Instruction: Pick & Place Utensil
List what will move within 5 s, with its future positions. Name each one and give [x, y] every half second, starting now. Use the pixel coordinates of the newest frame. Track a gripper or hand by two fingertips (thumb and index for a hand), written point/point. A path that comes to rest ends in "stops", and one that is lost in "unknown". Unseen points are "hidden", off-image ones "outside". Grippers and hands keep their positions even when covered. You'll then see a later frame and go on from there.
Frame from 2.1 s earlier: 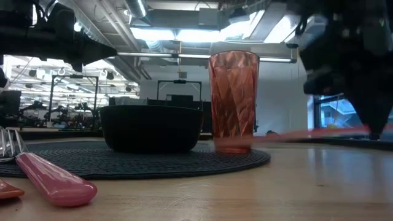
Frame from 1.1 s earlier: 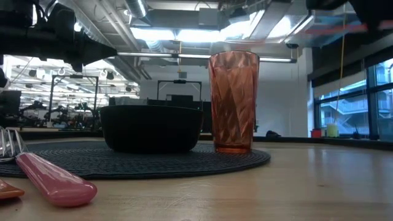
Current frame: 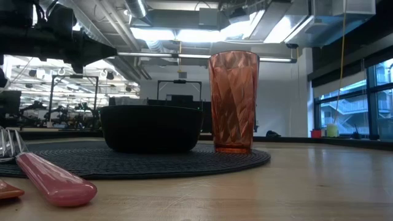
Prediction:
red straw: hidden hidden hidden hidden hidden [238, 56] [238, 64] [234, 71] [219, 79] stops
robot's right gripper: outside outside outside outside [242, 6]/[242, 6] [228, 26]/[228, 26] [227, 37]/[226, 38] [227, 40]/[226, 44] [228, 37]/[226, 44] outside outside

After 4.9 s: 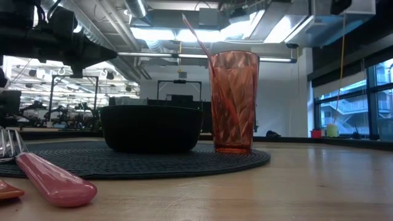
robot's left gripper: [116, 55]/[116, 54] [116, 55]/[116, 54] [116, 55]/[116, 54] [115, 65]/[115, 64] [119, 12]/[119, 12] [128, 15]/[128, 15] [116, 47]/[115, 47] [108, 65]/[99, 58] [74, 65]/[17, 38] [72, 116]/outside [73, 135]/[0, 128]
robot's right gripper: outside [323, 4]/[323, 4] [314, 34]/[314, 34] [313, 34]/[313, 35] [313, 35]/[313, 35] [316, 32]/[316, 33] [319, 16]/[318, 16] [318, 17]/[317, 17] [316, 24]/[315, 24] [317, 19]/[317, 20] [317, 20]/[317, 20]

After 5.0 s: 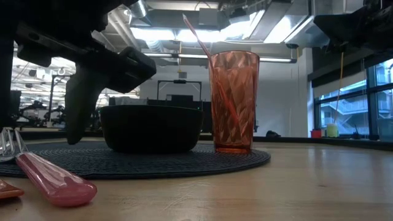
fork with pink handle: [42, 169] [44, 169] [51, 169] [54, 168] [92, 95] [116, 18] [121, 12] [130, 17] [147, 25] [159, 51] [182, 71]
robot's left gripper: [73, 135]/[0, 128] [63, 175]/outside [56, 178]/[34, 180] [50, 176]/[32, 177] [105, 97]/[93, 95] outside outside outside [153, 15]/[155, 12] [161, 48]/[163, 46] [186, 64]/[189, 62]

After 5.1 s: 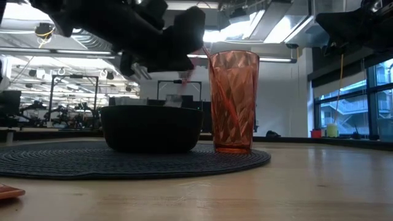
robot's left gripper: [188, 67]/[191, 66] [183, 72]/[183, 72] [170, 54]/[171, 54] [136, 79]/[136, 79] [152, 101]/[152, 101] [175, 101]/[170, 108] [175, 96]/[168, 102] [179, 104]/[171, 111] [184, 99]/[177, 104] [159, 84]/[158, 84] [152, 78]/[152, 78]
robot's right gripper: [319, 17]/[319, 18] [319, 18]/[318, 18] [320, 18]/[319, 18] [317, 30]/[317, 31] [317, 32]/[316, 32] [318, 26]/[317, 26] [318, 23]/[318, 24] [321, 13]/[321, 13] [310, 28]/[310, 28] [294, 36]/[294, 36] [257, 34]/[257, 34]

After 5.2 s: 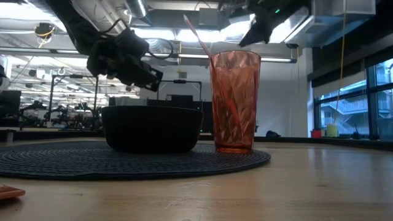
human hand: outside outside [335, 23]/[345, 36] [350, 23]/[325, 22] [384, 26]/[345, 7] [373, 35]/[366, 7] [346, 37]/[331, 7] [319, 39]/[296, 6] [301, 46]/[276, 21] [310, 81]/[249, 35] [295, 120]/[154, 40]
robot's left gripper: [155, 78]/[155, 78] [150, 79]/[149, 79] [152, 77]/[152, 77] [157, 77]/[157, 77] [169, 75]/[168, 75] [169, 92]/[169, 92] [167, 96]/[167, 96] stops
robot's right gripper: [240, 46]/[240, 46] [227, 96]/[227, 96] [219, 107]/[218, 106] [223, 116]/[219, 114] [219, 112]/[213, 110] [215, 120]/[208, 118] [206, 127]/[199, 125] [198, 127]/[189, 124] [193, 130]/[183, 126] [193, 133]/[181, 128] [191, 139]/[180, 134]

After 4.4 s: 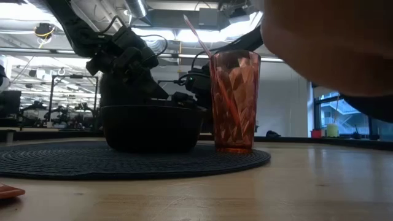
black bowl: [152, 128] [152, 128] [152, 128] [152, 128] [152, 128] [153, 128] [154, 128] [154, 128] [153, 128] [150, 117] [150, 108]
human hand: [313, 74]/[268, 34] [298, 112]/[173, 39] [285, 114]/[155, 33] [273, 106]/[157, 24] [261, 98]/[160, 15] [267, 66]/[202, 17] [263, 33]/[225, 12] [228, 12]/[196, 3] [189, 38]/[149, 18] [180, 64]/[130, 31] outside
robot's right gripper: [193, 133]/[182, 128] [191, 139]/[180, 134] [189, 139]/[178, 134] [186, 137]/[179, 134] [182, 135]/[180, 134] [180, 136]/[180, 136] [179, 131]/[179, 131] [182, 135]/[172, 130] [176, 142]/[163, 134] [169, 140]/[168, 139] [169, 140]/[167, 139]

